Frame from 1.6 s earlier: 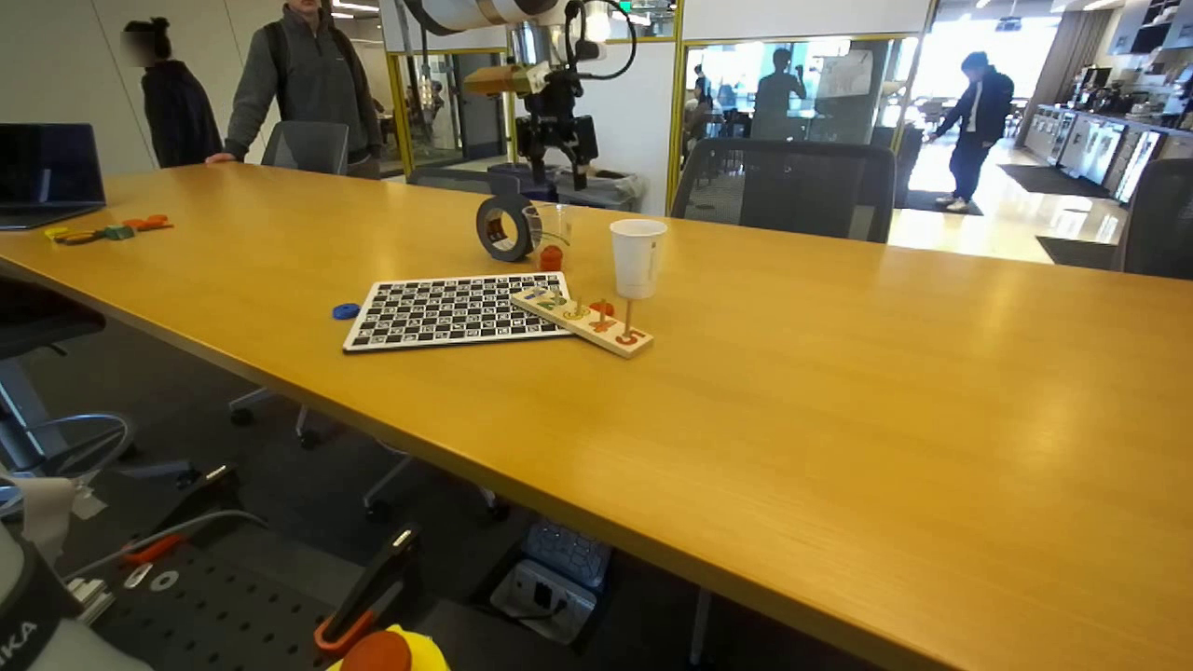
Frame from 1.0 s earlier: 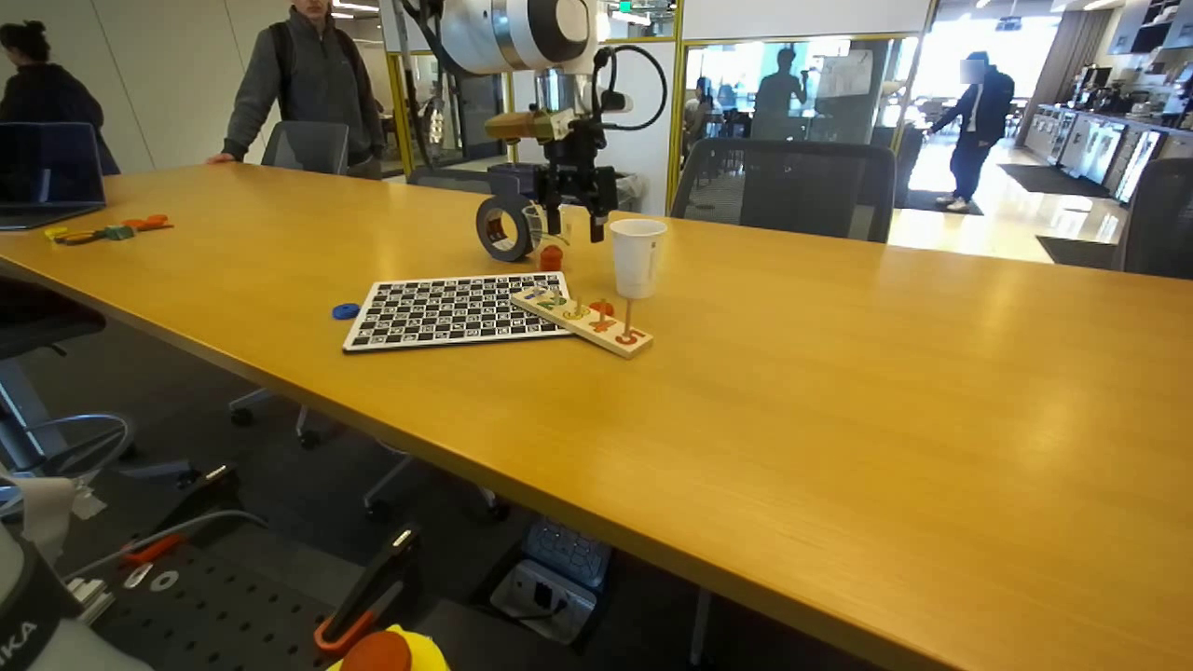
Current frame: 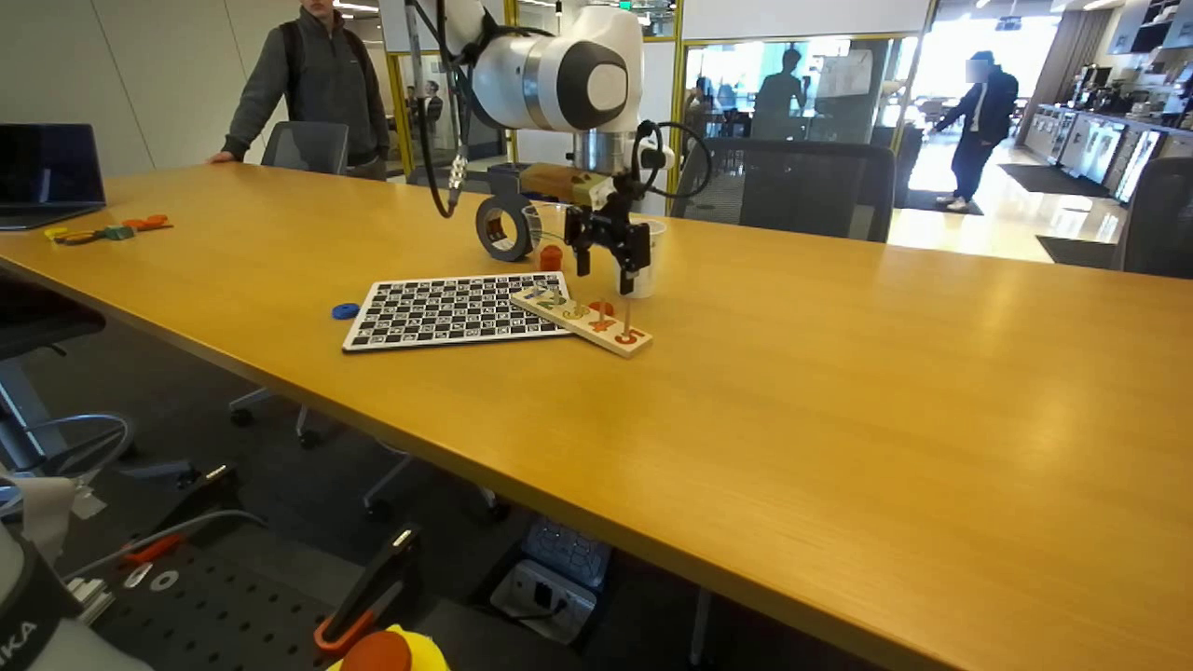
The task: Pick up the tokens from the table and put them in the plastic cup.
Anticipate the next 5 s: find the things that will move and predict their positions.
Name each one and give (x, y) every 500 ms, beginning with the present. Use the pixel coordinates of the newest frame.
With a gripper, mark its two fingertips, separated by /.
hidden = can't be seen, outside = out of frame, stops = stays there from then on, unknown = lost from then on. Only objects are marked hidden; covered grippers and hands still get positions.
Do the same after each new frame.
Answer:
red round token: (602, 308) (602, 308) (602, 308) (602, 308) (598, 305) (578, 281) (554, 233) (546, 202) (547, 194) (549, 221) (548, 254)
gripper: (626, 293)/(585, 277) (622, 309)/(583, 290) (622, 315)/(583, 296) (617, 318)/(587, 303) (610, 318)/(593, 310) (590, 290)/(572, 283) (565, 238)/(545, 232) (556, 202)/(537, 197) (561, 199)/(541, 194) (567, 204)/(538, 197) (559, 197)/(516, 187)

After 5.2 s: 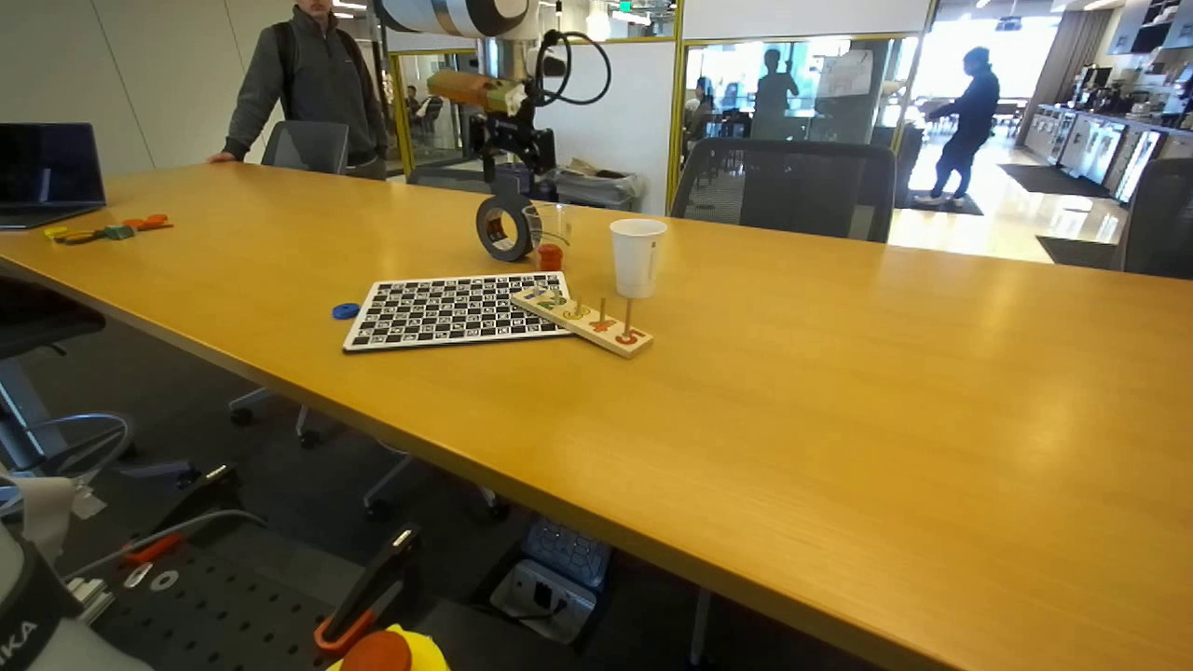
gripper: (535, 196)/(493, 184) (444, 222)/(414, 207) (374, 261)/(353, 243) (352, 295)/(336, 272) (345, 311)/(331, 289) (348, 312)/(334, 290) (352, 317)/(342, 294) (351, 317)/(344, 293) (342, 318)/(344, 295) (340, 319)/(345, 296) (342, 319)/(345, 308)

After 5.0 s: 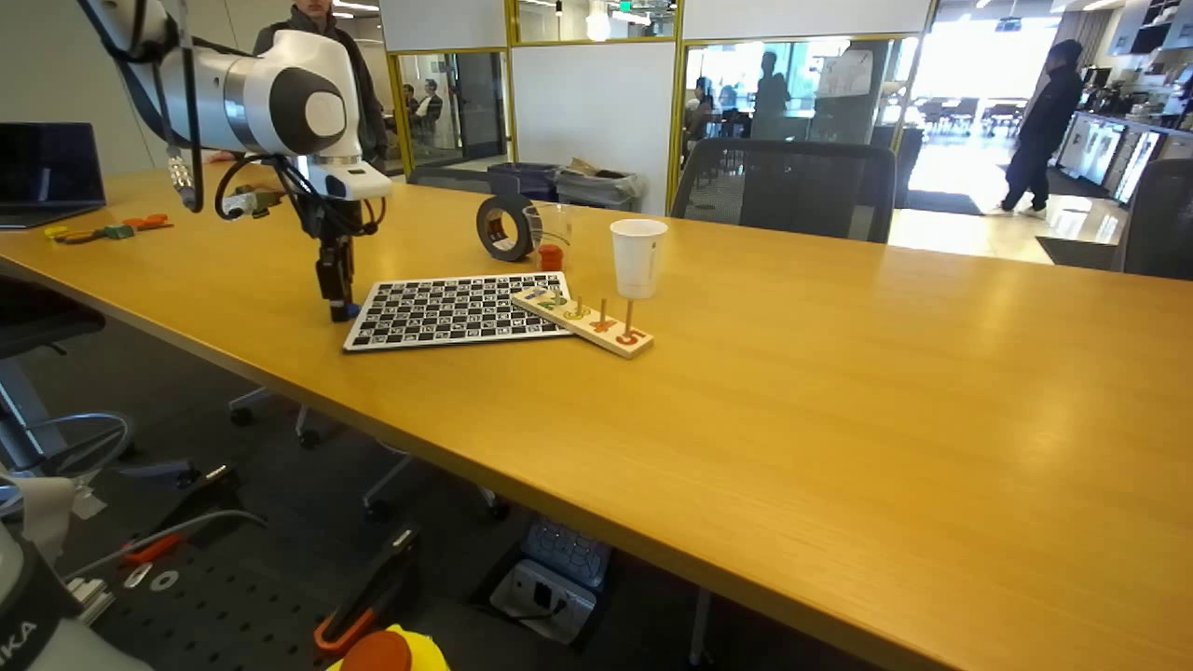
blue round token: (347, 311) (390, 252) (439, 201) (533, 196) (596, 203) (620, 207) (631, 209) hidden hidden hidden hidden
gripper: (342, 319)/(345, 308) (354, 284)/(354, 274) (442, 204)/(437, 194) (542, 195)/(536, 186) (604, 213)/(598, 203) (629, 217)/(623, 208) (631, 217)/(627, 209) (633, 218)/(627, 204) (612, 195)/(592, 185) (549, 172)/(507, 169) (455, 161)/(392, 162)

